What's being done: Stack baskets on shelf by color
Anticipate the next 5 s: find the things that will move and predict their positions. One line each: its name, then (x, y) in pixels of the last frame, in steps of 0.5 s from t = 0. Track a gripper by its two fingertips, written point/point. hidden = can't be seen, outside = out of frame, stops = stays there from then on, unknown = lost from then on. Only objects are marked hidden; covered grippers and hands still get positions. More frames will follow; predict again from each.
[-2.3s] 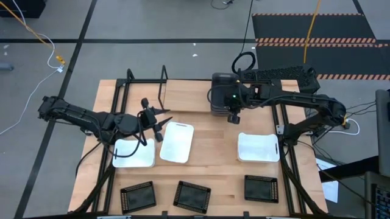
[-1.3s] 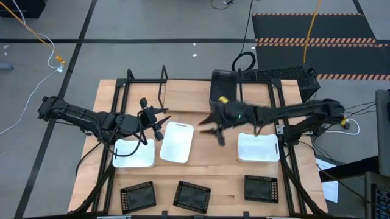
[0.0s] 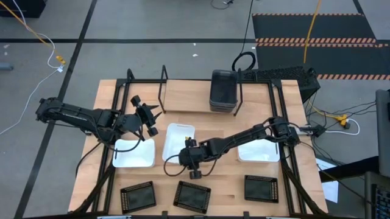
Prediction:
white plastic basket: (179, 143) (191, 141) (183, 144) (179, 104) (181, 95) (185, 92) (189, 90) (193, 88) (195, 88) stops
robot's right gripper: (184, 165)/(183, 160) (193, 163)/(193, 163) (202, 158)/(202, 158) (195, 123)/(195, 123) (193, 112)/(193, 112) (194, 110)/(193, 109) (196, 108)/(195, 106) (200, 105)/(198, 100) (205, 102)/(204, 96) (205, 105)/(204, 100) (209, 100)/(210, 94)

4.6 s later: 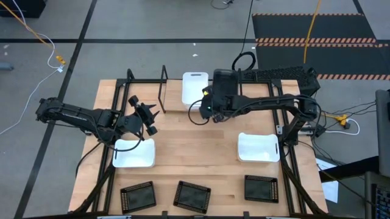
white plastic basket: (258, 148) (258, 148) (258, 148) (258, 148) (258, 148) (244, 149) (222, 149) (216, 148) (207, 137) (185, 109) (191, 76)
robot's left gripper: (157, 105)/(160, 110) (156, 105)/(160, 110) (157, 103)/(161, 109) (158, 102)/(162, 108) (163, 107)/(167, 112) (165, 110)/(169, 114) (166, 109)/(170, 114) (166, 109)/(170, 114) (165, 110)/(169, 114) (159, 102)/(163, 106) (150, 102)/(154, 107)
robot's right gripper: (205, 104)/(204, 99) (217, 104)/(218, 97) (254, 141)/(253, 135) (277, 152)/(275, 149) (283, 152)/(279, 148) (273, 156)/(269, 152) (242, 158)/(239, 154) (239, 151)/(235, 146) (235, 154)/(235, 154) (204, 127)/(204, 127) (197, 95)/(197, 95)

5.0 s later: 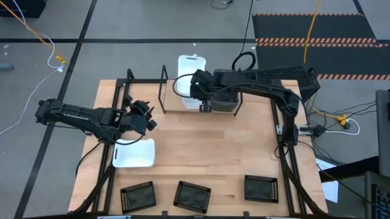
white plastic basket: (191, 76) (195, 83) (198, 88) stops
white plastic basket: (134, 153) (134, 153) (134, 153) (134, 153) (134, 153) (134, 153) (134, 153) (136, 153) (139, 153) (142, 153) (163, 146)
robot's left gripper: (150, 102)/(154, 107) (148, 103)/(152, 107) (151, 102)/(155, 106) (150, 100)/(155, 105) (150, 102)/(154, 107) (156, 141)/(159, 145) (148, 163)/(151, 167) (140, 163)/(144, 167) (137, 159)/(141, 163) (137, 158)/(141, 162) (141, 152)/(145, 156)
robot's right gripper: (197, 95)/(197, 95) (202, 100)/(202, 100) (205, 103)/(205, 103) (203, 102)/(203, 99) (205, 93)/(206, 88) (205, 116)/(205, 111) (197, 137)/(196, 132) (167, 146)/(164, 141) (156, 153)/(150, 148) (160, 150)/(157, 148) (183, 152)/(183, 152)

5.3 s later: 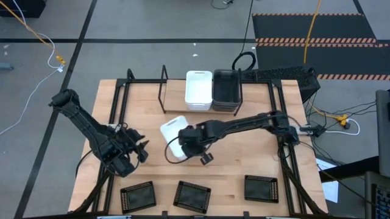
white plastic basket: (179, 137) (191, 81) (199, 71) (200, 80) (199, 85) (199, 90) stops
robot's left gripper: (145, 137)/(149, 141) (144, 129)/(148, 133) (144, 130)/(148, 134) (144, 129)/(148, 134) (144, 130)/(148, 134) (144, 130)/(148, 134) (144, 130)/(148, 134) (144, 130)/(148, 134) (140, 131)/(144, 135) (145, 122)/(149, 126) (158, 126)/(162, 129)
robot's right gripper: (191, 150)/(191, 150) (197, 105)/(197, 105) (200, 88)/(200, 88) (202, 96)/(202, 96) (203, 101)/(203, 100) (201, 102)/(201, 100) (196, 116)/(195, 115) (191, 107)/(192, 106) (203, 123)/(203, 120) (237, 165)/(234, 157) (273, 189)/(269, 185)

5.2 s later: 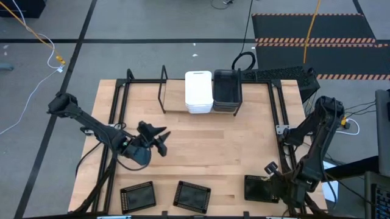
black perforated basket: (261, 189) (261, 189) (261, 189) (260, 188) (256, 186) (241, 172) (216, 155) (197, 147) (190, 133) (192, 127) (189, 125)
robot's left gripper: (167, 128)/(171, 132) (177, 133)/(180, 138) (179, 136)/(182, 141) (185, 149)/(187, 154) (184, 151)/(187, 157) (183, 147)/(185, 153) (181, 143)/(183, 149) (179, 144)/(181, 151) (175, 145)/(177, 152) (186, 136)/(186, 143) (185, 133)/(183, 139)
robot's right gripper: (277, 190)/(273, 185) (280, 189)/(276, 185) (268, 185)/(264, 183) (260, 176)/(256, 177) (257, 172)/(253, 177) (251, 165)/(251, 165) (219, 146)/(219, 146) (205, 140)/(205, 140) (193, 124)/(193, 124) (199, 125)/(199, 125) (197, 123)/(197, 123)

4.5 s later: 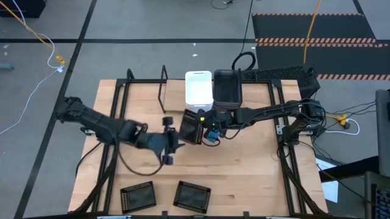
black perforated basket: (192, 127) (189, 125) (186, 125) (168, 96) (168, 89) (173, 90) (175, 91) (175, 92) (175, 96) stops
robot's left gripper: (186, 136)/(186, 143) (185, 133)/(183, 139) (177, 132)/(177, 132) (166, 117)/(166, 117) (174, 105)/(174, 105) (171, 102)/(171, 102) (172, 105)/(172, 106) (172, 103)/(172, 104) (171, 96)/(171, 103) (166, 107)/(168, 116) (154, 162)/(158, 165)
robot's right gripper: (199, 125)/(199, 125) (197, 123)/(197, 123) (196, 130)/(195, 129) (203, 139)/(202, 134) (225, 118)/(226, 112) (224, 118)/(225, 113) (224, 118)/(225, 113) (224, 119)/(225, 113) (224, 119)/(225, 113) (224, 119)/(225, 114) (224, 126)/(224, 121)

